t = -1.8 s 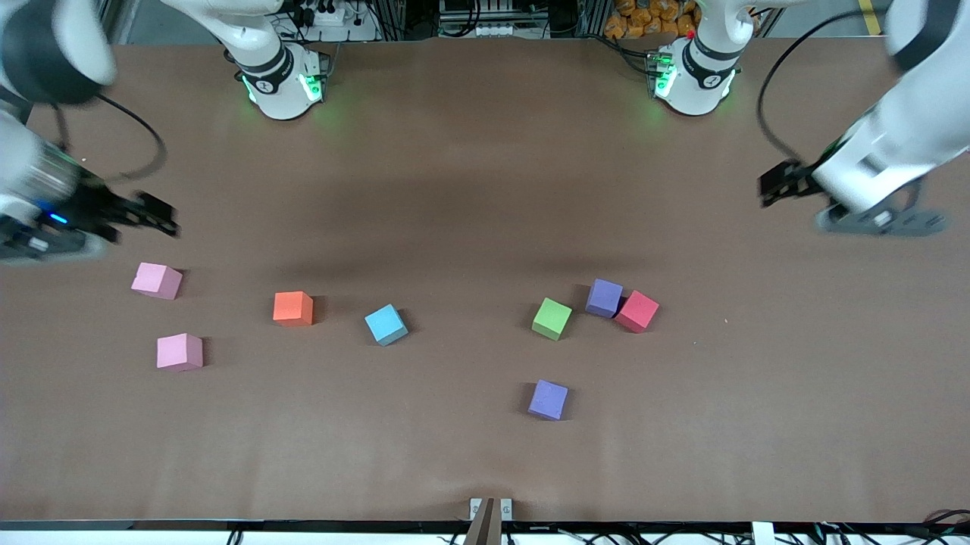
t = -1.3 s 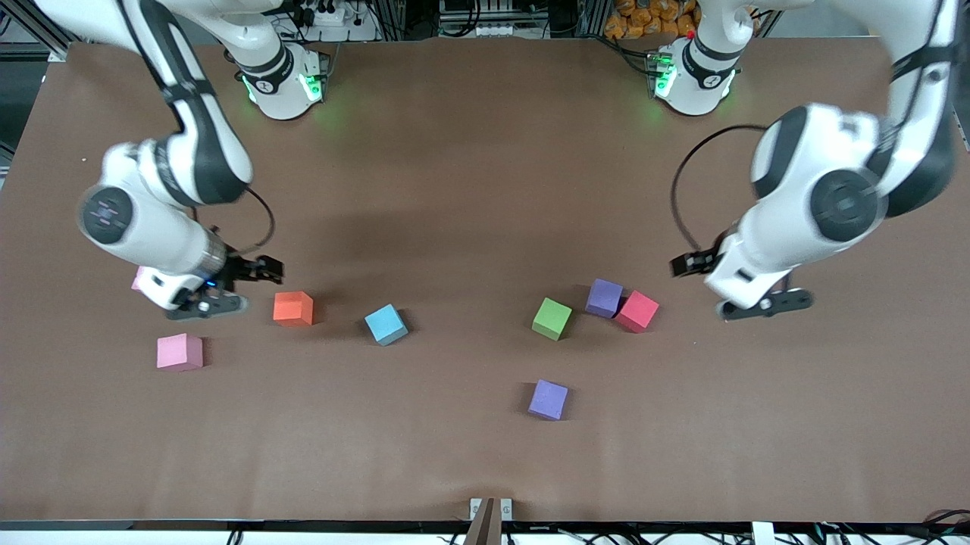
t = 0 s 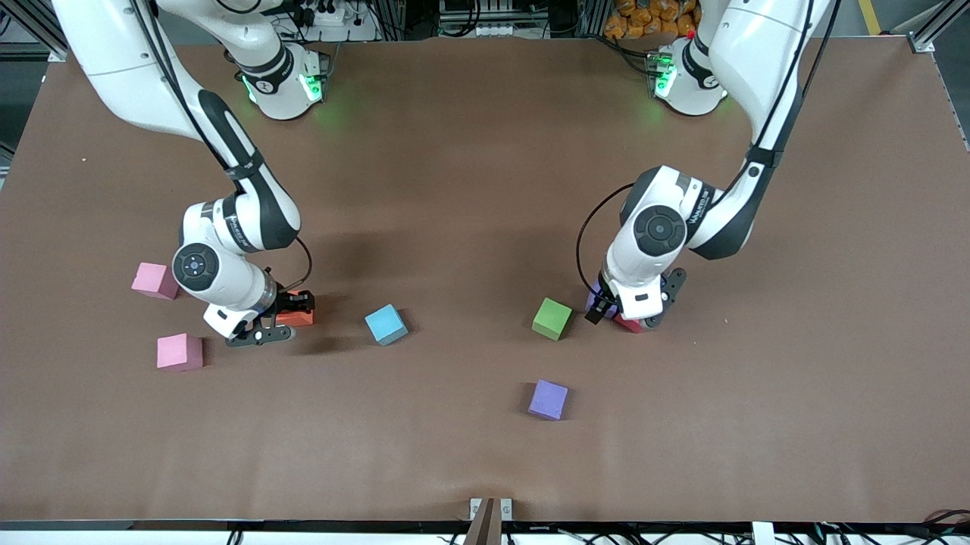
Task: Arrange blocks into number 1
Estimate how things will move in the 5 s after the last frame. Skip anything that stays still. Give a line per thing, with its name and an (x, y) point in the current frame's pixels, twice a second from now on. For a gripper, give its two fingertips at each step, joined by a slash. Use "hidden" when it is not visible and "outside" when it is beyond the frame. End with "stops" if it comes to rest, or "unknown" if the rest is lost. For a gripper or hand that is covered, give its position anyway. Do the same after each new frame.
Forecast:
orange block: (296, 309) (359, 264) (422, 219) (474, 182) (474, 182) (474, 182) (474, 182) hidden hidden hidden hidden
purple block: (603, 298) (603, 298) (603, 298) (602, 298) (593, 297) (573, 274) hidden hidden hidden (474, 206) (472, 204)
robot's left gripper: (594, 315)/(615, 281) (597, 309)/(616, 276) (601, 317)/(616, 284) (603, 317)/(616, 291) (597, 317)/(610, 296) (539, 267)/(558, 252) (486, 241)/(510, 236) (466, 227)/(490, 227) (462, 215)/(484, 217) stops
robot's right gripper: (279, 313)/(307, 309) (344, 270)/(371, 269) (446, 197)/(471, 197) (462, 186)/(485, 186) (454, 188)/(491, 189) (390, 241)/(434, 238) (341, 301)/(384, 292) (351, 332)/(390, 318) (365, 331)/(403, 315) (374, 330)/(410, 313) (368, 336)/(393, 325)

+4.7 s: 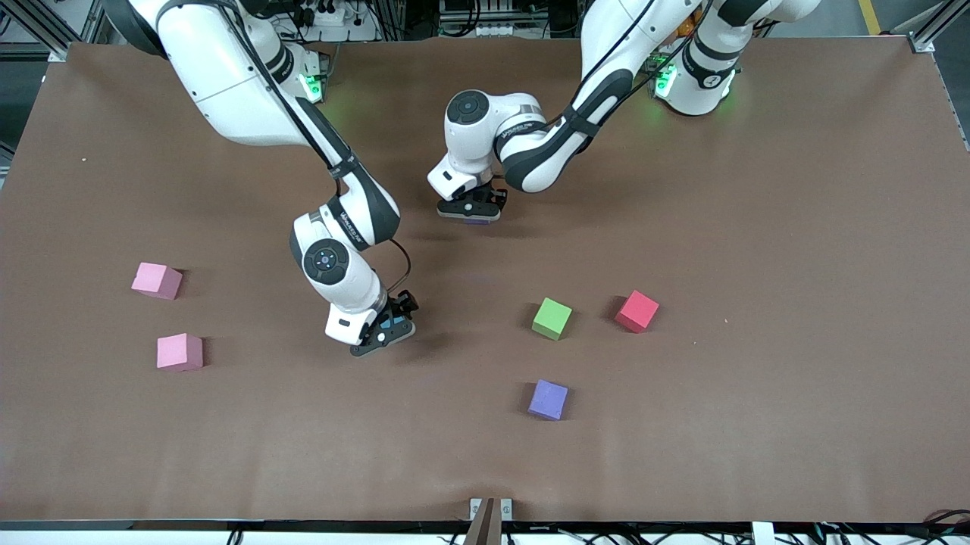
light blue block: (391, 325) (364, 326) (332, 311) (356, 284) (423, 248) hidden hidden hidden hidden (468, 229) (468, 229)
robot's left gripper: (463, 215)/(485, 217) (459, 210)/(481, 212) (456, 222)/(495, 222) (524, 308)/(559, 287) (533, 331)/(561, 303) (539, 338)/(561, 305) (539, 336)/(560, 304) (546, 329)/(562, 310) (540, 300)/(560, 286) (533, 244)/(555, 234) (489, 172)/(512, 166)
robot's right gripper: (372, 333)/(407, 316) (350, 334)/(375, 324) (315, 311)/(344, 301) (340, 283)/(369, 277) (420, 241)/(447, 241) (445, 234)/(469, 235) (453, 232)/(477, 232) (455, 231)/(479, 232) (452, 229)/(483, 230) (420, 248)/(461, 247) (298, 279)/(343, 280)

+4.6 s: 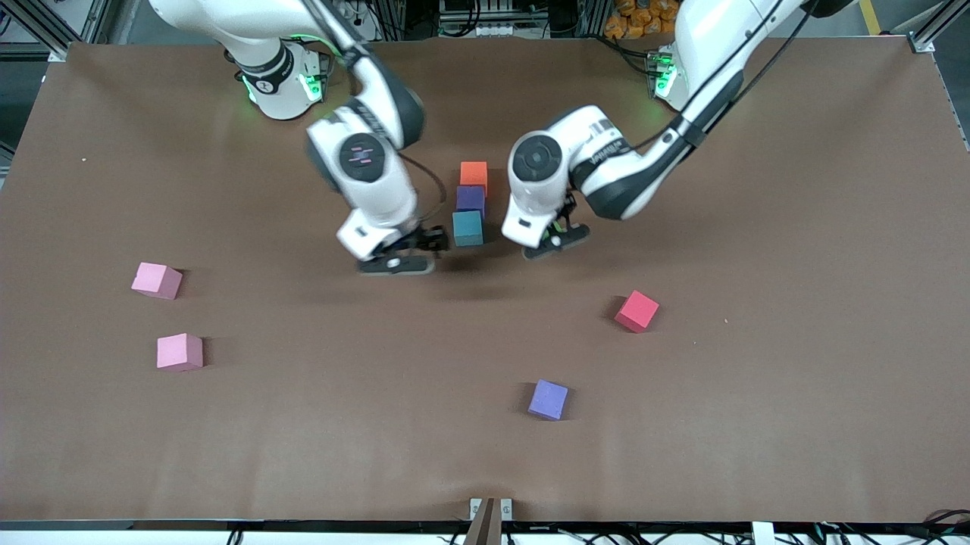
green block: hidden (473, 129) (476, 117) (477, 124) (475, 140) (474, 153) hidden (476, 163) stops
pink block: (180, 353) (180, 353) (180, 353) (180, 353) (180, 353) (176, 354) (196, 354) (272, 336) (369, 308) (444, 280) (463, 266)
robot's left gripper: (529, 232)/(552, 223) (472, 148)/(495, 143) (463, 107)/(484, 108) (467, 119)/(488, 120) (464, 145)/(484, 146) (465, 157)/(485, 158) (456, 162)/(491, 163) (465, 166)/(504, 163) (538, 252)/(581, 235) (658, 315)/(701, 289) (723, 307)/(771, 285)
robot's right gripper: (396, 255)/(439, 253) (259, 290)/(304, 292) (158, 317)/(202, 314) (143, 346)/(186, 338) (151, 360)/(193, 350) (154, 363)/(184, 354) (176, 362)/(202, 357) (254, 342)/(278, 341) (359, 310)/(384, 311) (432, 274)/(455, 278) (447, 264)/(469, 268)

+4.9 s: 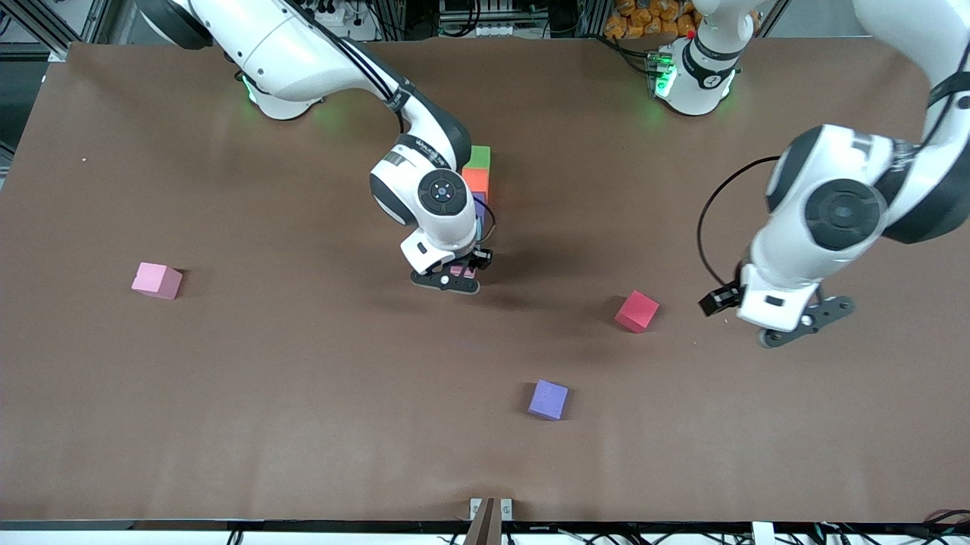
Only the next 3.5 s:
robot's left gripper: (714, 310)/(761, 287) (775, 274)/(830, 260) (821, 215)/(882, 204) (815, 201)/(881, 197) (813, 186)/(881, 186) (818, 182)/(887, 183) (824, 183)/(894, 183) (827, 182)/(897, 182)
robot's right gripper: (447, 265)/(470, 268) (448, 262)/(470, 265) (448, 259)/(470, 262) (440, 259)/(478, 265) (385, 286)/(432, 293) (233, 319)/(287, 323) (35, 265)/(98, 271) outside/(50, 226)

